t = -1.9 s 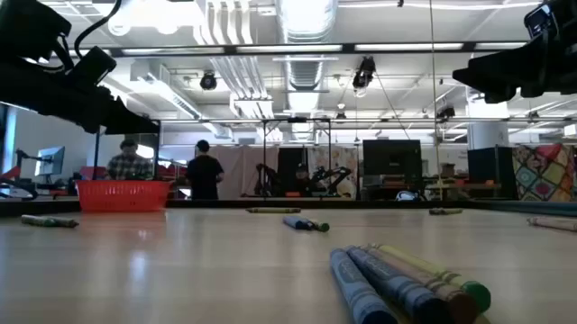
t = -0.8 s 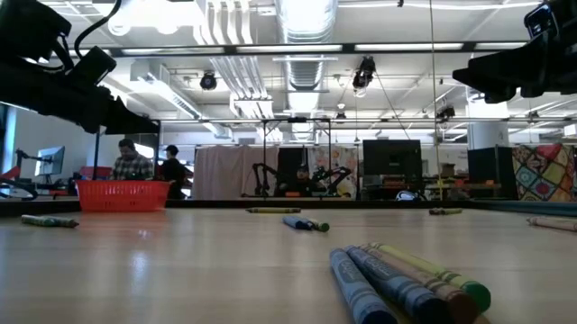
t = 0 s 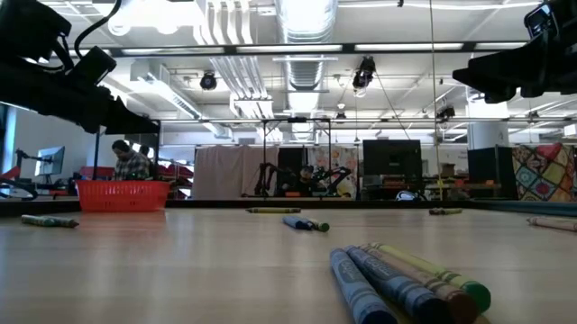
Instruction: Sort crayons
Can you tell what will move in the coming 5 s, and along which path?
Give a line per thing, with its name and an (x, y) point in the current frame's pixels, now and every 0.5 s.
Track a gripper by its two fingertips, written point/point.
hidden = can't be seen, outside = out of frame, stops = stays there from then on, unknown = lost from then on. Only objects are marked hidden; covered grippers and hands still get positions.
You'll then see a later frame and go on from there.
robot's left gripper: (158, 130)/(159, 130) (158, 130)/(159, 130) (158, 130)/(159, 130) (159, 129)/(159, 129) (163, 110)/(164, 109) (165, 90)/(166, 89) (168, 97)/(169, 96) (175, 120)/(179, 115) (175, 157)/(180, 151) (171, 152)/(177, 149) (169, 145)/(176, 141)
robot's right gripper: (468, 96)/(454, 100) (468, 96)/(454, 100) (468, 96)/(454, 100) (467, 88)/(453, 91) (463, 81)/(452, 97) (449, 107)/(447, 122) (441, 112)/(447, 122) (440, 110)/(444, 124) (437, 118)/(446, 127) (428, 138)/(439, 145) (418, 145)/(431, 150)

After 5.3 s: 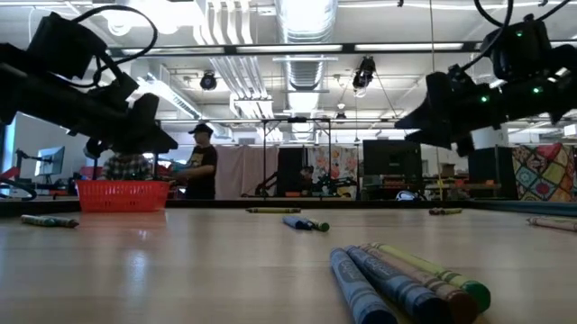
yellow-green crayon: (446, 212) (446, 212) (446, 212) (446, 212) (447, 212) (471, 213) (495, 215) (508, 216) (512, 217) (495, 208) (469, 165)
brown crayon: (439, 211) (439, 211) (439, 211) (439, 211) (437, 211) (423, 210) (409, 210) stops
robot's left gripper: (170, 150)/(178, 147) (195, 149)/(200, 144) (195, 159)/(199, 157) (202, 148)/(207, 149) (209, 150)/(214, 151) (208, 168)/(211, 171) (207, 172)/(211, 175) (207, 172)/(211, 175) (209, 172)/(213, 174) stops
robot's right gripper: (394, 135)/(403, 144) (366, 161)/(377, 167) (411, 175)/(416, 173) (445, 190)/(457, 188) (452, 217)/(472, 213) (458, 220)/(476, 216) (453, 190)/(463, 191) (501, 214)/(501, 213) (525, 246)/(524, 241) (515, 244)/(515, 244) (444, 170)/(444, 170)

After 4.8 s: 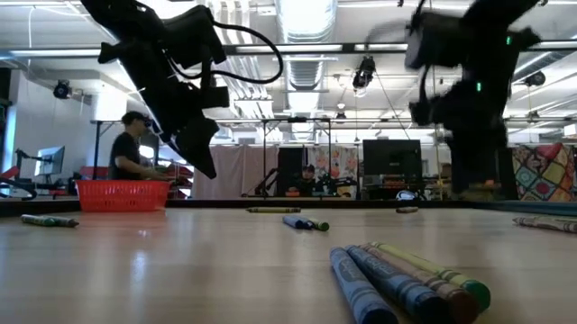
yellow-green crayon: (471, 194) (467, 121) (525, 69) hidden hidden hidden hidden hidden hidden hidden hidden
robot's left gripper: (209, 172)/(214, 176) (220, 166)/(225, 169) (226, 162)/(231, 165) (262, 169)/(269, 169) (283, 161)/(291, 159) (283, 150)/(291, 145) (213, 173)/(220, 171) (185, 173)/(192, 170) (77, 210)/(77, 212) (64, 208)/(55, 215) (70, 224)/(57, 233)
robot's right gripper: (458, 203)/(459, 203) (463, 138)/(463, 138) outside outside outside outside (470, 111)/(479, 112) (360, 153)/(368, 159) (362, 179)/(370, 181) (371, 201)/(378, 200) (371, 202)/(377, 201)

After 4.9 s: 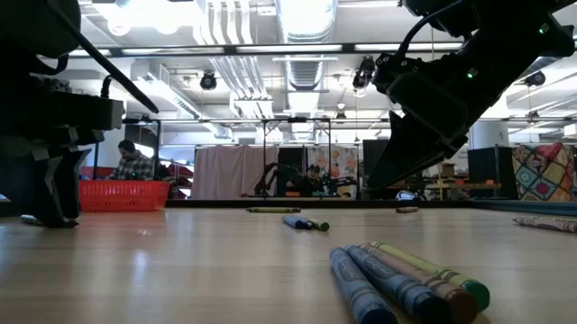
dark green crayon: (50, 221) (49, 221) (78, 219) hidden hidden hidden hidden hidden hidden hidden hidden
robot's left gripper: (71, 222)/(59, 231) (62, 233)/(55, 235) (117, 197)/(117, 198) (136, 145)/(137, 146) (129, 148)/(135, 151) (148, 118)/(156, 116) (122, 102)/(124, 97) (135, 120)/(138, 120) (142, 129)/(143, 129) (172, 141)/(174, 135) outside
robot's right gripper: (371, 202)/(377, 201) (371, 202)/(377, 201) (372, 203)/(377, 201) (371, 203)/(377, 201) (371, 203)/(377, 201) (367, 198)/(374, 196) (362, 195)/(371, 194) (353, 191)/(364, 194) (341, 217)/(353, 218) (276, 133)/(282, 139) (278, 107)/(288, 117)

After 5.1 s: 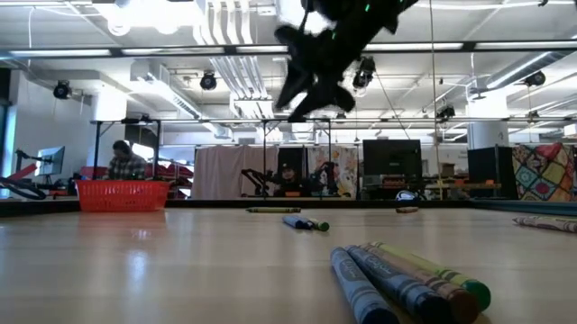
light blue crayon: (294, 222) (294, 222) (294, 222) (294, 222) (294, 222) (294, 221) (289, 205) (265, 148) (241, 91) (216, 52) (186, 85)
dark blue crayon: (303, 223) (303, 223) (303, 223) (303, 223) (303, 223) (312, 222) (349, 216) (355, 214) (361, 212) (366, 211) (366, 211)
green crayon: (315, 224) (315, 224) (315, 224) (315, 224) (315, 224) (327, 222) (379, 216) (379, 213) stops
robot's left gripper: outside (96, 31)/(95, 26) (101, 77)/(99, 70) (110, 127)/(112, 121) (116, 116)/(118, 110) (118, 128)/(120, 124) (136, 113)/(139, 107) (165, 81)/(175, 67) (204, 55)/(213, 35) (228, 57)/(231, 48) (197, 77)/(197, 77)
robot's right gripper: (281, 123)/(292, 131) (304, 168)/(318, 176) (384, 197)/(402, 197) (289, 204)/(308, 214) (271, 230)/(292, 237) (290, 245)/(294, 245) (258, 183)/(259, 183) (227, 77)/(227, 77) (214, 45)/(214, 45) (213, 43)/(213, 43) (229, 61)/(234, 69)

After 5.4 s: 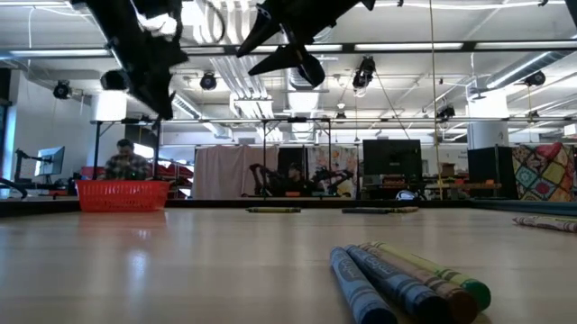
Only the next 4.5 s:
dark blue crayon: (366, 211) (366, 211) (366, 211) (366, 211) (366, 211) (376, 211) (501, 143) hidden hidden hidden
robot's left gripper: (168, 119)/(168, 119) (139, 161)/(148, 161) (149, 139)/(163, 137) (160, 122)/(168, 118) (171, 126)/(176, 123) (173, 138)/(179, 136) (184, 135)/(188, 133) (213, 151)/(217, 148) (211, 160)/(215, 157) (206, 159)/(209, 156)
robot's right gripper: (242, 68)/(252, 82) (256, 76)/(265, 88) (331, 151)/(341, 152) (354, 197)/(360, 197) (372, 220)/(378, 220) (384, 222)/(384, 222) (490, 151)/(490, 151) outside outside outside

